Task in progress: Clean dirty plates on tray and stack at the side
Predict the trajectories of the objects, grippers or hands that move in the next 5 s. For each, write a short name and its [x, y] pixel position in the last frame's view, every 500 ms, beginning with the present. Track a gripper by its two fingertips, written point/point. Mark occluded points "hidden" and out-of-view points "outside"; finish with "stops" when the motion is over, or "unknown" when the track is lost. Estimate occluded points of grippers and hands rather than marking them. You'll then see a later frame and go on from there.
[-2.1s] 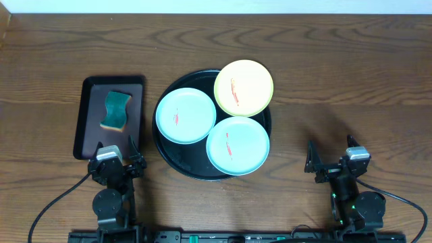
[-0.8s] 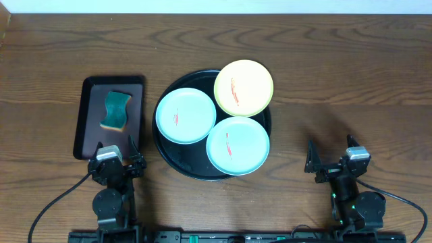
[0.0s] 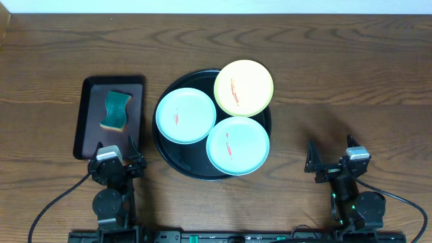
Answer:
robot's left gripper: [103, 143]/[130, 137] [103, 143]/[130, 137] [103, 143]/[130, 137] [106, 142]/[133, 137] [100, 135]/[129, 131] [98, 123]/[128, 119] [104, 109]/[133, 105] [112, 106]/[140, 103] [103, 106]/[131, 101] [100, 108]/[128, 103] [104, 111]/[130, 106]
robot's right gripper: [310, 140]/[346, 136] [310, 140]/[346, 136] [311, 138]/[348, 133] [313, 136]/[350, 132] [315, 133]/[354, 128] [310, 111]/[348, 104] [294, 91]/[326, 87] [267, 84]/[292, 81] [221, 89]/[238, 88] [211, 110]/[218, 109] [210, 111]/[214, 110]

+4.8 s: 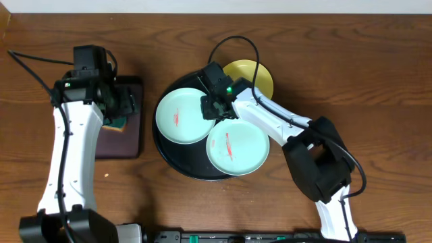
robot's left gripper: [104, 110]/[130, 104] [102, 109]/[129, 104] [102, 108]/[128, 103] [102, 108]/[128, 103] [102, 107]/[128, 101] [102, 107]/[128, 101] [102, 107]/[128, 101] [103, 108]/[127, 103] [110, 105]/[128, 104] [111, 112]/[121, 112] [114, 112]/[120, 112]
robot's right gripper: [211, 111]/[215, 110] [209, 114]/[215, 113] [212, 109]/[219, 109] [213, 112]/[216, 112] [215, 112]/[223, 111] [220, 110]/[225, 109] [219, 112]/[219, 112] [215, 110]/[215, 110] stops

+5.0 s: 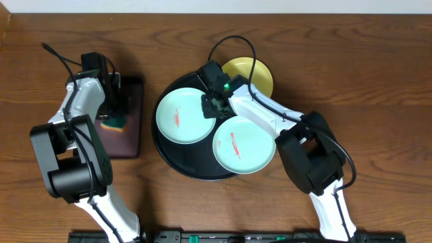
green and yellow sponge: [116, 111] [115, 110] [126, 104] [161, 114] [176, 117] [179, 115] [181, 113] [132, 84] [101, 95] stops
mint green plate: [186, 115] [186, 115] [186, 115] [186, 115] [186, 115] [185, 115] [184, 115] [183, 117] [182, 119] [189, 108] [193, 103]
robot's left gripper: [115, 112]/[119, 112] [115, 113]/[117, 113] [131, 101]/[133, 101] [172, 116]/[173, 116] [187, 116]/[188, 116] [167, 114]/[168, 113] [182, 112]/[183, 112] [128, 84]/[129, 83] [96, 94]/[97, 93] stops
robot's right gripper: [214, 110]/[214, 110] [214, 110]/[214, 110] [214, 110]/[214, 110] [214, 110]/[214, 110] [214, 110]/[214, 110] [212, 110]/[212, 110] [212, 110]/[212, 110] [211, 112]/[211, 112] [205, 103]/[205, 103] [201, 100]/[201, 100] [206, 94]/[206, 94]

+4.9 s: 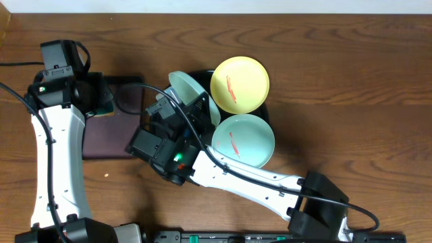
green and yellow sponge: [101, 95] [101, 95] [102, 98] [102, 99] [102, 99] [102, 99] [102, 99] [102, 99] [105, 104] [137, 102] [182, 121]
mint green plate: [194, 101] [187, 113] [254, 82] [296, 87] [305, 103] [304, 111] [302, 117] stops
mint green plate: [243, 143] [243, 143] [243, 143] [243, 143] [243, 143] [243, 143] [243, 143] [242, 144] [207, 134] [198, 134] [198, 135]
robot's left gripper: [96, 95]/[98, 94] [96, 95]/[98, 94] [97, 98]/[99, 97] [97, 98]/[99, 97] [97, 98]/[99, 97] [97, 98]/[99, 97] [97, 98]/[99, 97] [97, 98]/[99, 97] [101, 105]/[102, 104] [137, 98]/[138, 98] [187, 120]/[188, 120]
robot's right gripper: [206, 94]/[206, 94] [202, 103]/[202, 103] [277, 61]/[277, 61] [346, 92]/[346, 92] [332, 119]/[332, 119] [321, 120]/[336, 126] [276, 123]/[291, 124] [271, 139]/[271, 139] [231, 127]/[231, 127] [226, 133]/[226, 133] [226, 134]/[226, 134]

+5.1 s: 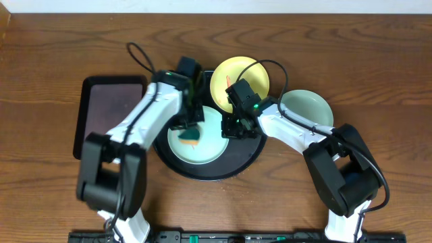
green and yellow sponge: [191, 126] [193, 132] [190, 130] [189, 130] [194, 132] [185, 126] [142, 111] [111, 117] [117, 115] stops
mint green plate: [198, 135] [198, 134] [197, 134] [197, 134] [198, 134] [198, 134] [200, 134] [203, 107] [198, 74] [204, 58] [215, 76]
robot's left gripper: [191, 127]/[192, 127] [191, 132]/[193, 132] [188, 130]/[189, 130] [183, 131]/[184, 131] [199, 133]/[200, 133] [182, 126]/[183, 126] [134, 111]/[136, 110] [106, 116]/[108, 115] [114, 115]/[115, 114] stops
robot's right gripper: [226, 134]/[226, 134] [226, 133]/[226, 133] [226, 134]/[226, 134] [226, 134]/[226, 134] [226, 133]/[226, 133] [226, 133]/[226, 133] [228, 129]/[228, 129] [231, 94]/[231, 94] [228, 74]/[228, 74] [233, 66]/[233, 66] [233, 93]/[233, 93]

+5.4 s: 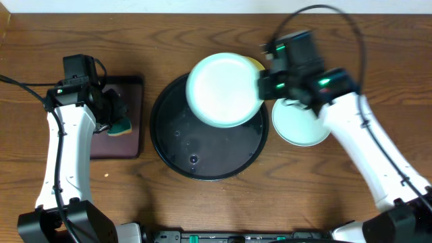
green and yellow sponge: [117, 115] [117, 115] [117, 115] [117, 115] [117, 115] [117, 114] [117, 114] [123, 113] [137, 110] [150, 108] [159, 106]
mint green plate: [225, 90] [298, 87] [300, 109] [303, 117] stops
yellow plate: [240, 84] [240, 84] [240, 84] [240, 84] [240, 84] [239, 82] [228, 91] [212, 108] stops
robot's left gripper: [114, 115]/[115, 114] [114, 115]/[115, 114] [114, 114]/[115, 114] [114, 114]/[115, 113] [114, 113]/[115, 112] [114, 113]/[115, 112] [114, 113]/[115, 112] [114, 113]/[115, 112] [120, 111]/[121, 110] [134, 106]/[136, 105] [181, 104]/[183, 103]
robot's right gripper: [260, 83]/[260, 83] [331, 93]/[331, 93] [329, 116]/[330, 117] [319, 97]/[333, 101] [270, 60]/[285, 61] [265, 71]/[267, 71] [255, 83]/[255, 83] [237, 101]/[237, 101] [237, 101]/[239, 101] [238, 106]/[238, 106] [237, 107]/[237, 107]

